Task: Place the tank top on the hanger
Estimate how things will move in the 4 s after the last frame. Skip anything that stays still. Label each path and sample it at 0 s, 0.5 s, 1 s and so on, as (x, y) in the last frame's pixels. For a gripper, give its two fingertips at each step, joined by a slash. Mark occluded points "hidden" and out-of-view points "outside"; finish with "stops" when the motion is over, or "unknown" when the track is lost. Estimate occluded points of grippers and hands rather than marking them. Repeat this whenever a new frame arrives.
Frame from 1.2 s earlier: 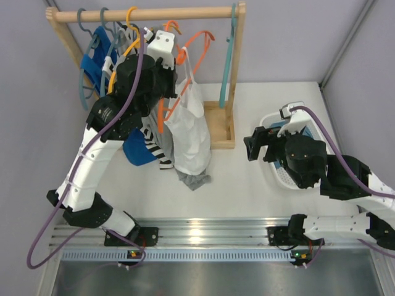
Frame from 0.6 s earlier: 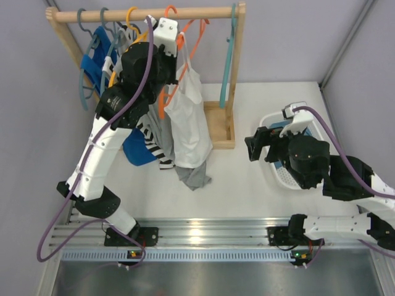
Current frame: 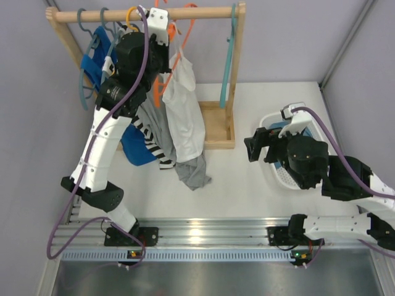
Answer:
orange hanger: (172, 47) (173, 51) (176, 55) (172, 57) (167, 56) stops
robot's left gripper: (163, 49)/(166, 50) (166, 50)/(169, 51) (170, 56)/(172, 57) (163, 56)/(168, 57) (160, 55)/(169, 57) (154, 53)/(165, 56) (150, 56)/(162, 59) (189, 114)/(199, 119) (193, 168)/(202, 172)
robot's right gripper: (246, 138)/(272, 133) (245, 139)/(271, 134) (244, 141)/(269, 136) (242, 142)/(268, 136) (241, 142)/(267, 136) (240, 142)/(266, 136) (239, 143)/(264, 137) (238, 149)/(264, 142) (236, 167)/(260, 162)

